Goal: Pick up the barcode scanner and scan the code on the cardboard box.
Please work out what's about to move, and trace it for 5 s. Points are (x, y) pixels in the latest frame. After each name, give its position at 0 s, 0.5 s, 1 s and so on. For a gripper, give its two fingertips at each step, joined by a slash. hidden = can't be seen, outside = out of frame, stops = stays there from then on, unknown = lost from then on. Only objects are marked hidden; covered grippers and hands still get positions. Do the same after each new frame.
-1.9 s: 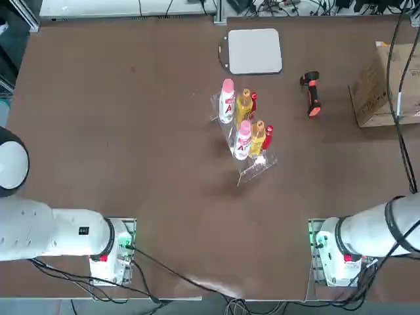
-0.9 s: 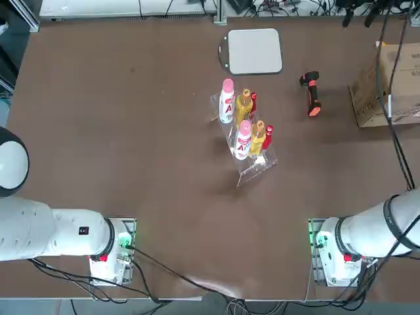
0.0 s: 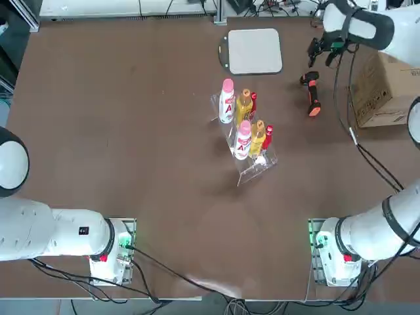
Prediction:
black and orange barcode scanner: (312, 93) (312, 93) (312, 93) (312, 93) (312, 93) (312, 93) (312, 93) (312, 93) (313, 89) (324, 71) (365, 63)
right gripper: (310, 66)/(327, 66) (307, 73)/(324, 72) (306, 80)/(323, 79) (304, 85)/(322, 84) (303, 87)/(320, 86) (303, 89)/(319, 87) (304, 91)/(319, 88) (305, 92)/(318, 89) (307, 88)/(318, 84) (317, 70)/(329, 66) (356, 60)/(369, 56)

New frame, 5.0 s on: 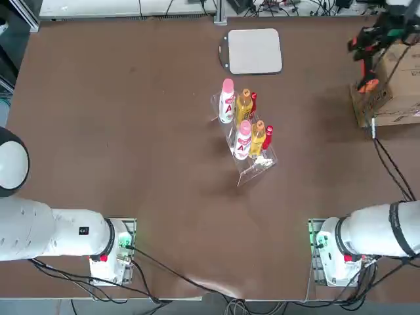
black and orange barcode scanner: (365, 63) (406, 75) (413, 73) (416, 71) (416, 69) (415, 68) (412, 67) (403, 66) (372, 67) (341, 78) (323, 91)
right gripper: (356, 60)/(369, 56) (396, 75)/(411, 71) (403, 72)/(417, 68) (407, 69)/(419, 65) (406, 67)/(419, 63) (405, 67)/(419, 63) (402, 66)/(417, 62) (393, 65)/(408, 61) (363, 67)/(376, 63) (334, 77)/(346, 73) (317, 90)/(329, 86)

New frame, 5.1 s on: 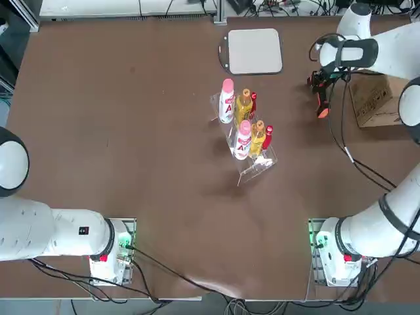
right gripper: (313, 93)/(324, 89) (311, 96)/(323, 92) (312, 87)/(327, 85) (335, 58)/(354, 57) (368, 27)/(391, 27) (377, 17)/(401, 17) (375, 17)/(400, 17) (373, 18)/(398, 18) (370, 18)/(395, 18) (372, 16)/(397, 17) (374, 17)/(400, 18)

